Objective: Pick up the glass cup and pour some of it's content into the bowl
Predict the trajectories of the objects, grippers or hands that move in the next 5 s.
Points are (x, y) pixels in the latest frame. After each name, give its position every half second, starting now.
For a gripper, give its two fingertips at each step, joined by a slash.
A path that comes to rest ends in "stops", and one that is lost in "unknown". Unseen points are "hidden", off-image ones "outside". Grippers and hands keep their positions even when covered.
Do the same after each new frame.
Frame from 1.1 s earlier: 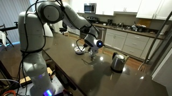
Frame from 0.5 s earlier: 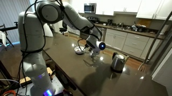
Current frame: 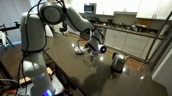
clear stemmed glass: (91, 53) (92, 54) (92, 54) (92, 55) (93, 56) hidden hidden hidden hidden hidden hidden
gripper: (88, 50)/(92, 47) (89, 51)/(94, 48) (89, 52)/(94, 49) (89, 53)/(94, 51) (89, 53)/(95, 52) (90, 55)/(95, 54) (90, 56)/(95, 56) (90, 57)/(96, 57) (91, 58)/(96, 57) (91, 58)/(97, 58) (92, 59)/(99, 59)

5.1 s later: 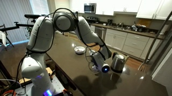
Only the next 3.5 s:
gripper: (92, 59)/(99, 59) (93, 59)/(100, 58) (92, 59)/(99, 59) (93, 60)/(100, 59) (94, 59)/(100, 57) (96, 54)/(101, 49) (91, 52)/(95, 46) (91, 55)/(92, 49)

